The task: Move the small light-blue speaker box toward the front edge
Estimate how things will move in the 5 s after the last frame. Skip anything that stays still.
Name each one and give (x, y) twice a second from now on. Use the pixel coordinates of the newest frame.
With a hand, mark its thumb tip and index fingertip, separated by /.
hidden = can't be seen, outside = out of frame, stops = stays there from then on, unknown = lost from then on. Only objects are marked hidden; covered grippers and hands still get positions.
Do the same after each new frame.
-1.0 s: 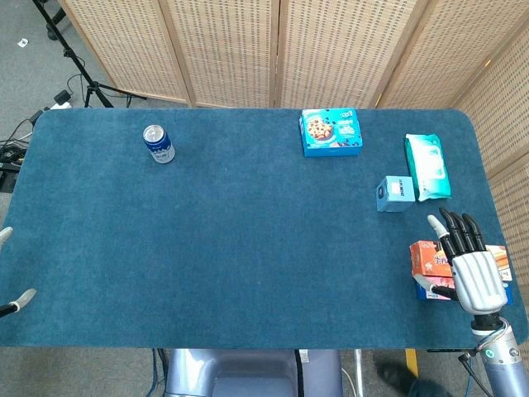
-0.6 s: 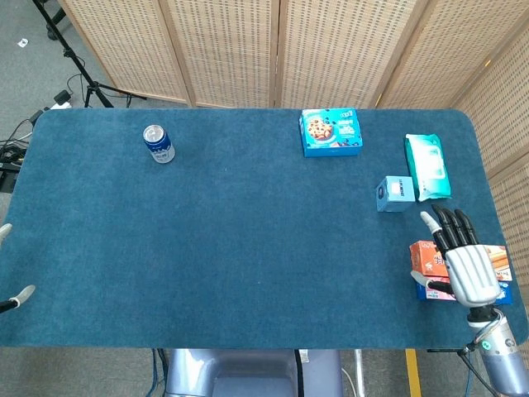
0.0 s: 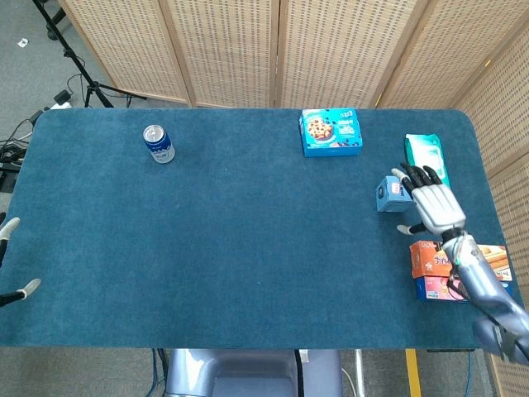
small light-blue speaker box: (395, 194) (395, 194) (389, 193) (374, 215) (361, 270) (357, 286) (349, 267) (349, 267) (349, 273) (349, 289) (361, 304)
right robot hand: (398, 227)/(393, 170) (399, 208)/(396, 157) (384, 205)/(388, 168) (371, 228)/(371, 191) (361, 283)/(348, 245) (360, 298)/(340, 258) (355, 284)/(329, 231) (362, 288)/(332, 241) (358, 291)/(330, 250) (355, 302)/(333, 266) (360, 313)/(345, 280)

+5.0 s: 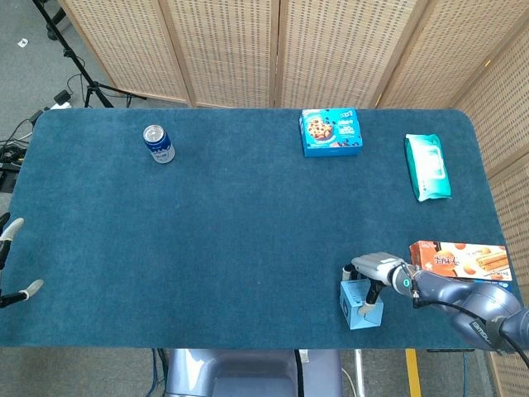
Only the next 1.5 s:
small light-blue speaker box: (361, 304) (363, 301) (358, 286) (361, 284)
right robot hand: (360, 313)/(345, 280) (360, 308)/(349, 276) (347, 284)/(332, 231) (348, 275)/(332, 218)

